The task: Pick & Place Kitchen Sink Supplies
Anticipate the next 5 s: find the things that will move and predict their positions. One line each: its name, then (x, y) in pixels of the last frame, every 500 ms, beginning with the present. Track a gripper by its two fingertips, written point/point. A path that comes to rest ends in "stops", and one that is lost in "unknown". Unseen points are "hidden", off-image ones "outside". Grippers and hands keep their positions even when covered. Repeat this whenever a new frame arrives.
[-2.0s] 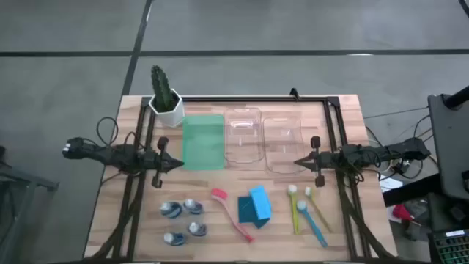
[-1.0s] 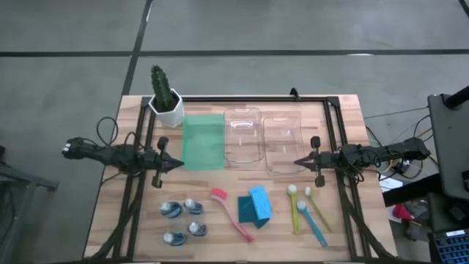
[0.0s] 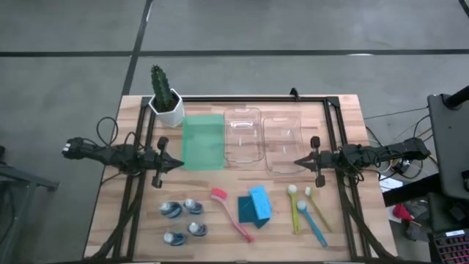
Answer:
robot's right gripper: (294, 162)/(294, 162) (296, 164)/(296, 164) (302, 179)/(301, 178) (298, 203)/(295, 199) (314, 200)/(318, 196) (315, 205)/(321, 200) (314, 206)/(319, 201) (313, 206)/(317, 203) (311, 208)/(315, 205) (314, 208)/(314, 207) (315, 205)/(315, 205)

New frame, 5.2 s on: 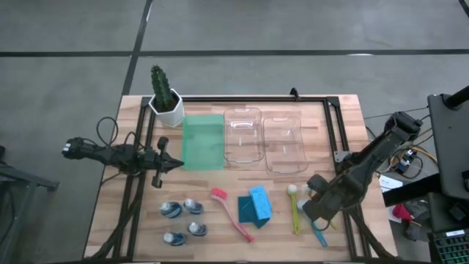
olive green dish brush: (320, 208) (312, 187) (303, 162) (294, 140) (289, 135) (285, 141) (283, 146) (282, 150) stops
robot's right gripper: (314, 203)/(315, 203) (307, 186)/(308, 186) (297, 159)/(298, 159) (292, 134)/(293, 134) (285, 133)/(285, 132) (282, 139)/(283, 138) (277, 145)/(278, 145) (280, 149)/(281, 148) (280, 149)/(282, 147) (277, 147)/(281, 143) (278, 145)/(281, 142)

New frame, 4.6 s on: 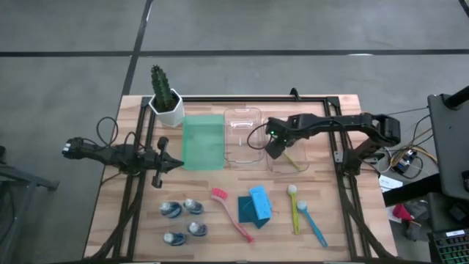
blue dish brush: (311, 223) (311, 223) (311, 223) (311, 223) (311, 223) (311, 223) (311, 223) (311, 223) (313, 222) (314, 221) (308, 202)
robot's right gripper: (277, 146)/(281, 142) (279, 147)/(282, 144) (281, 161)/(283, 158) (285, 179)/(287, 177) (296, 199)/(298, 197) (307, 213)/(311, 209) (306, 219)/(312, 214) (306, 220)/(310, 214) (307, 218)/(309, 215) (308, 217)/(309, 215) (305, 207)/(306, 206)

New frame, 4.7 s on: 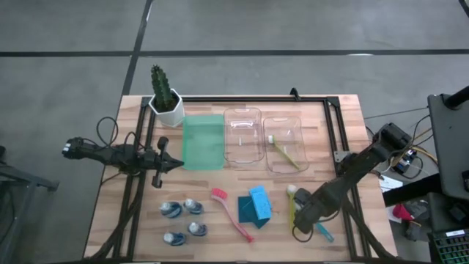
blue dish brush: (314, 221) (305, 189) (296, 156) (292, 135) (288, 136) (286, 140) (285, 143) stops
robot's right gripper: (308, 216)/(309, 215) (301, 194)/(302, 193) (295, 154)/(296, 153) (291, 131)/(293, 130) (283, 130)/(284, 129) (281, 136)/(282, 135) (282, 141)/(284, 140) (281, 142)/(284, 139) (282, 139)/(285, 136) (282, 158)/(283, 156) (284, 191)/(288, 187)

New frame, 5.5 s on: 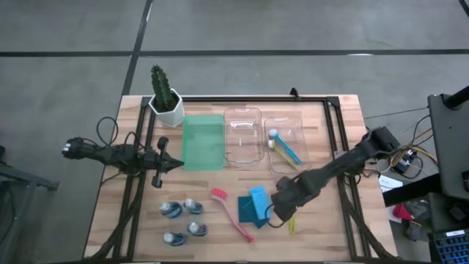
lime green dish brush: (292, 208) (292, 208) (292, 209) (294, 209) (298, 209) (295, 189) (292, 169) (292, 140) (290, 143) (289, 147) (288, 148)
robot's right gripper: (290, 208)/(295, 203) (289, 206)/(295, 201) (288, 209)/(295, 205) (291, 208)/(297, 204) (293, 208)/(295, 207) (292, 206)/(293, 204) (284, 172)/(285, 170) (284, 141)/(286, 139) (286, 140)/(288, 138) (286, 144)/(288, 143) (285, 147)/(288, 144)

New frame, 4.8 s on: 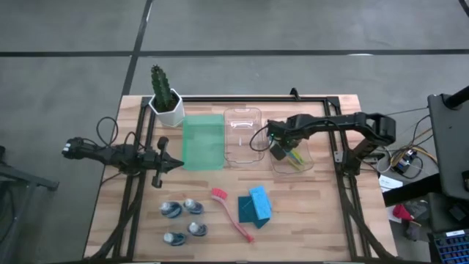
robot's right gripper: (286, 147)/(288, 145) (284, 146)/(288, 143) (278, 143)/(282, 140) (265, 154)/(266, 150) (259, 183)/(259, 180) (260, 213)/(260, 208) (262, 221)/(263, 215) (261, 221)/(261, 214) (262, 219)/(262, 214) (261, 215)/(261, 215) (256, 211)/(256, 211)

